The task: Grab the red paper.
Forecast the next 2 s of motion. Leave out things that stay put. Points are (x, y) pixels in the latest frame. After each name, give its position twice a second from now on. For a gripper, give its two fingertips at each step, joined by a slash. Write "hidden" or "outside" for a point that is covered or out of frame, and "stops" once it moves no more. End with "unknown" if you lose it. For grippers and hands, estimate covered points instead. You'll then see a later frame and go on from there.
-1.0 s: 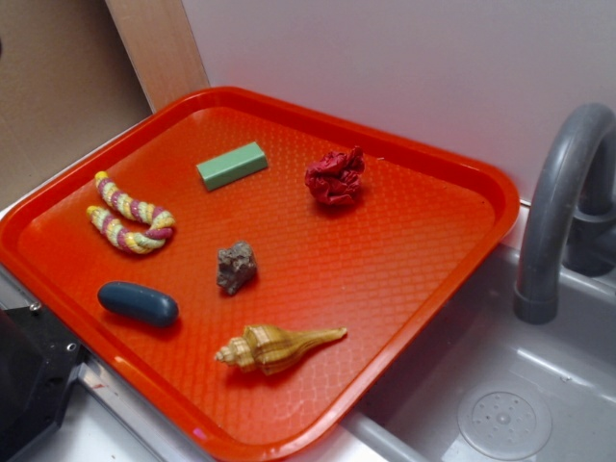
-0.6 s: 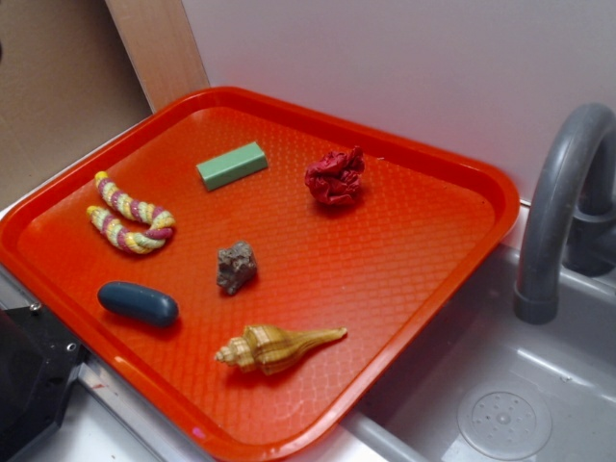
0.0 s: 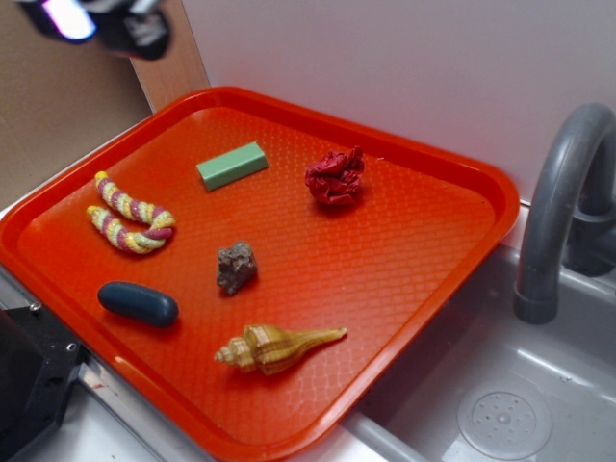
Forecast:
crumpled red paper: (335, 177) (335, 177) (335, 177) (337, 176) (255, 159)
black robot gripper: (69, 37)/(133, 52) (230, 74)/(300, 101) (299, 132)/(358, 167) (310, 162)/(364, 188) (239, 144)/(287, 170)

